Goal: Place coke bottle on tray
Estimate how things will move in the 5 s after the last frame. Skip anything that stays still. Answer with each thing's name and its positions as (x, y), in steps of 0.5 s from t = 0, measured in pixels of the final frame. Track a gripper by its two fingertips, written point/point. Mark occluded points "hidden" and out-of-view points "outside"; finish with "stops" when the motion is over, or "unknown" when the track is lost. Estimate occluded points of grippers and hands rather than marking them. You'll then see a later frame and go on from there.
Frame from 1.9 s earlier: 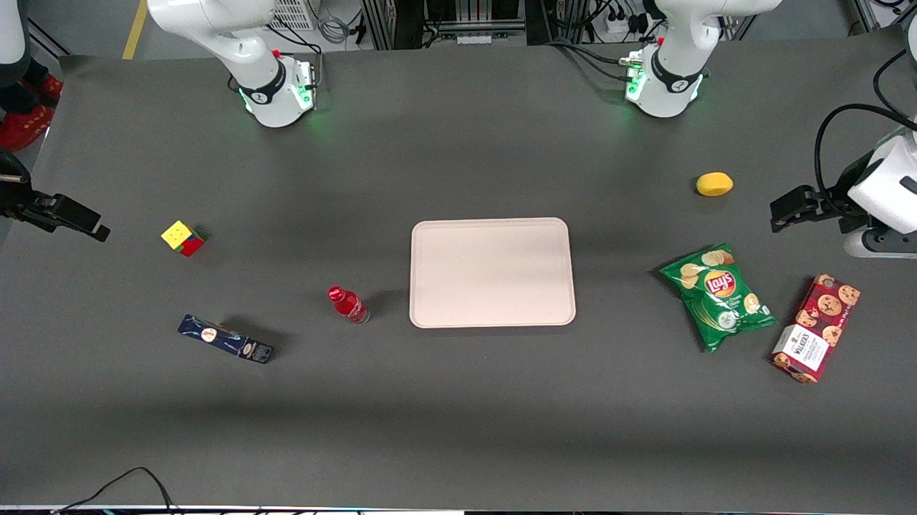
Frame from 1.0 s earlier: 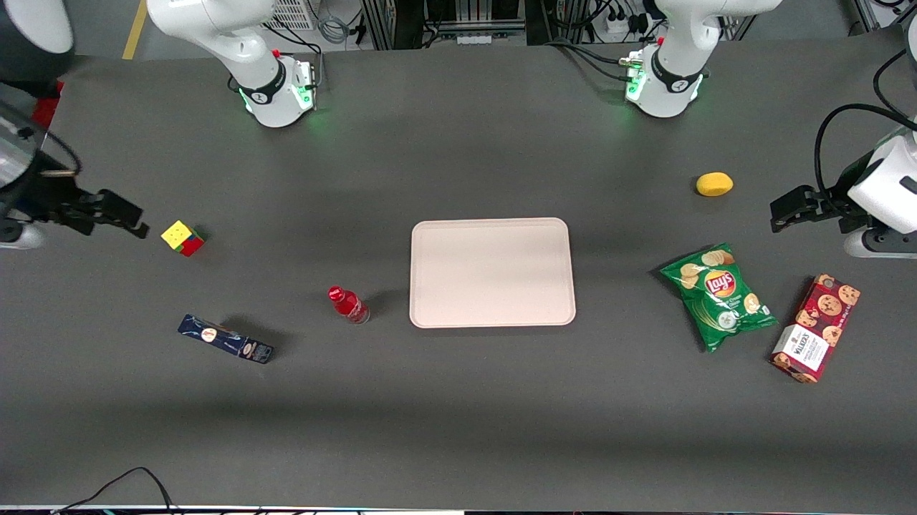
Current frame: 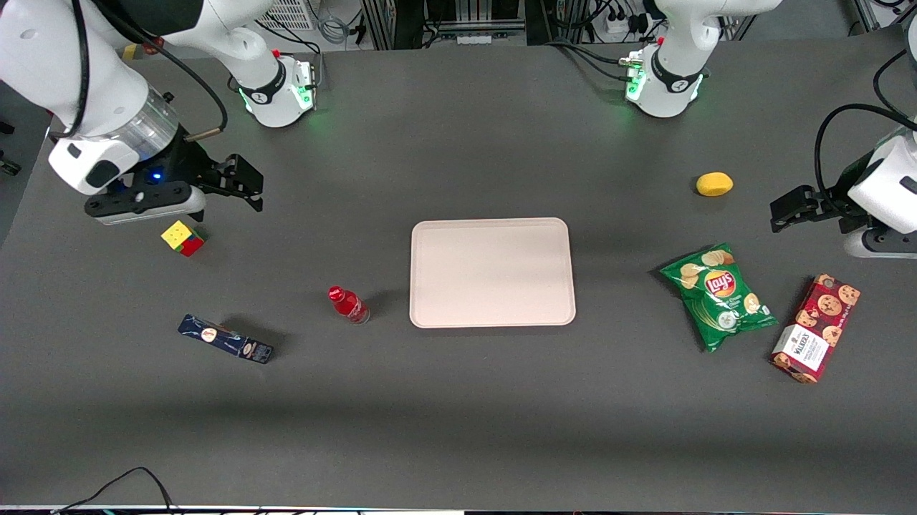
gripper: (204, 217)/(259, 207) (252, 239)/(302, 231) (287, 273)/(333, 264) (300, 289)/(344, 281) (311, 293)/(354, 285) (314, 297)/(356, 290) (317, 299)/(358, 292) (324, 300)/(357, 294) (329, 299)/(359, 294) (331, 299)/(352, 295) (334, 300)/(348, 296)

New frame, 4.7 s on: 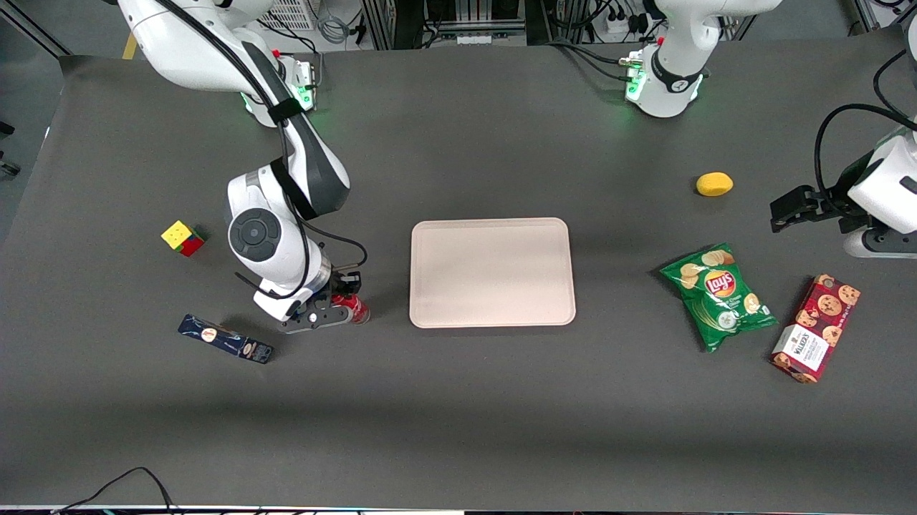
red coke bottle: (348, 305) (345, 303) (331, 287) (338, 264) (388, 265) (427, 268) (422, 276) stops
gripper: (334, 299)/(349, 296) (332, 300)/(347, 297) (300, 274)/(318, 270) (290, 249)/(309, 244) (386, 227)/(404, 225) (413, 261)/(429, 260) (411, 270)/(426, 269) (414, 272)/(429, 271) (409, 273)/(433, 271) (399, 275)/(442, 272) (348, 264)/(399, 256)

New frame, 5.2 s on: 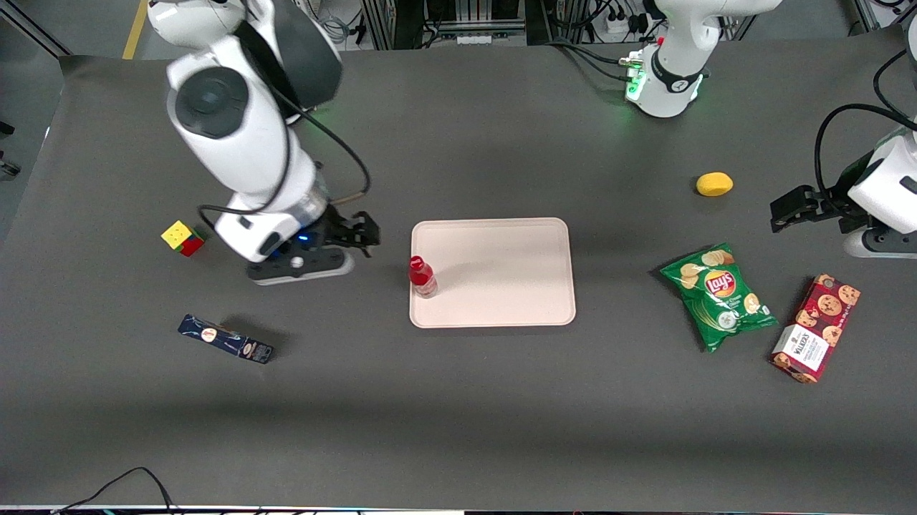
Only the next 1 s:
gripper: (311, 260)/(364, 252) (219, 251)/(274, 250) (135, 231)/(186, 240)

